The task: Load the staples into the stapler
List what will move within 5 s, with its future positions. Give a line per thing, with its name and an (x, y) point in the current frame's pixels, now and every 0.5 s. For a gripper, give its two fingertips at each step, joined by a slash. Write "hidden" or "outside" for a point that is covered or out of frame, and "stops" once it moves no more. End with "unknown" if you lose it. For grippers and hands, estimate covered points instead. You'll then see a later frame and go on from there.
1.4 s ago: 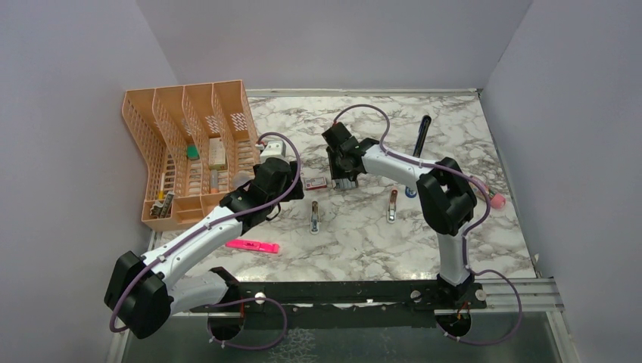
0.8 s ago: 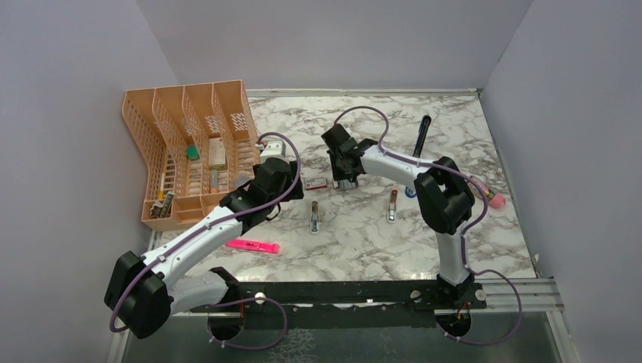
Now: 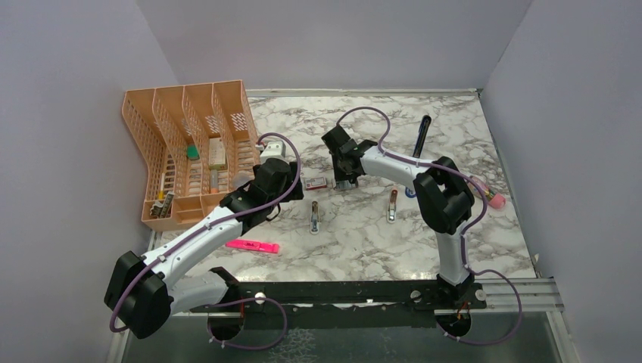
robot's right gripper: (340, 178)/(343, 178) (334, 181)/(340, 180) (333, 182)/(339, 181) (332, 181)/(338, 180) (333, 180)/(336, 180) (334, 178)/(336, 178) (339, 168)/(344, 167) (348, 177)/(353, 176) (349, 188)/(354, 187) (338, 184)/(340, 183) (335, 186)/(341, 184)

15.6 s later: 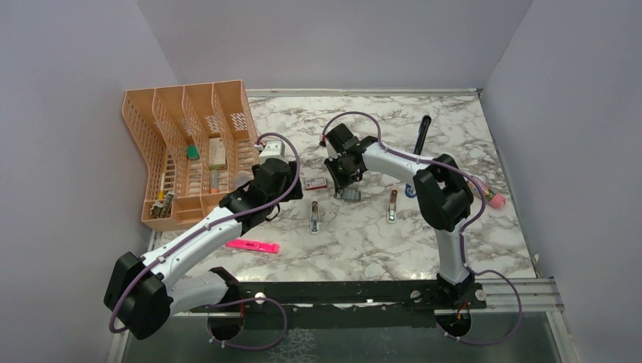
robot's right gripper: (337, 190)/(339, 189) (340, 183)/(343, 182) (356, 188)/(359, 186) (357, 203)/(363, 201) (340, 194)/(347, 191) (339, 195)/(346, 192) (338, 194)/(345, 191) (339, 193)/(344, 191) (340, 189)/(343, 188) (341, 192)/(344, 190) (340, 227)/(343, 224)

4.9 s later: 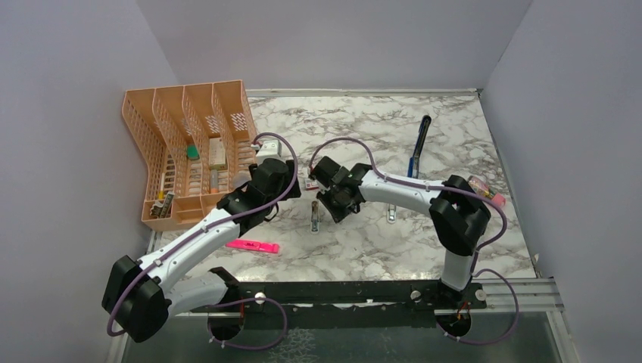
robot's left gripper: (275, 183)/(297, 181) (272, 181)/(294, 178) (272, 181)/(294, 178) (272, 181)/(294, 178) (272, 181)/(294, 179) (274, 185)/(295, 182) (285, 205)/(299, 203) (295, 220)/(304, 219) (305, 224)/(310, 224) (314, 225)/(317, 225) (299, 221)/(302, 220)
robot's right gripper: (337, 219)/(340, 217) (339, 233)/(347, 226) (341, 227)/(350, 223) (347, 233)/(357, 229) (347, 235)/(355, 232) (346, 234)/(353, 233) (348, 236)/(352, 235) (347, 229)/(351, 228) (336, 219)/(341, 218) (326, 215)/(330, 215) (319, 219)/(323, 218)

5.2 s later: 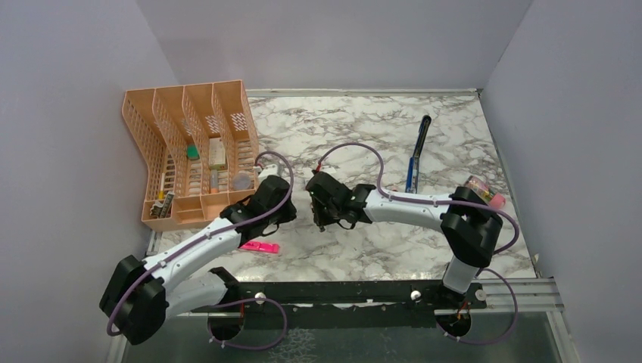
robot's left gripper: (291, 210)/(295, 209) (271, 188)/(278, 187) (271, 186)/(278, 185) (271, 189)/(278, 187) (271, 189)/(279, 188) (272, 189)/(279, 188) (272, 190)/(279, 188) (272, 190)/(279, 188) (272, 190)/(280, 189) (287, 198)/(303, 196) (293, 201)/(307, 198)
robot's right gripper: (315, 219)/(319, 218) (316, 215)/(320, 214) (322, 222)/(326, 220) (319, 216)/(323, 214) (316, 219)/(320, 217) (317, 221)/(321, 219) (317, 221)/(321, 219) (317, 222)/(321, 220) (316, 222)/(323, 218) (325, 209)/(338, 206) (317, 204)/(333, 197)

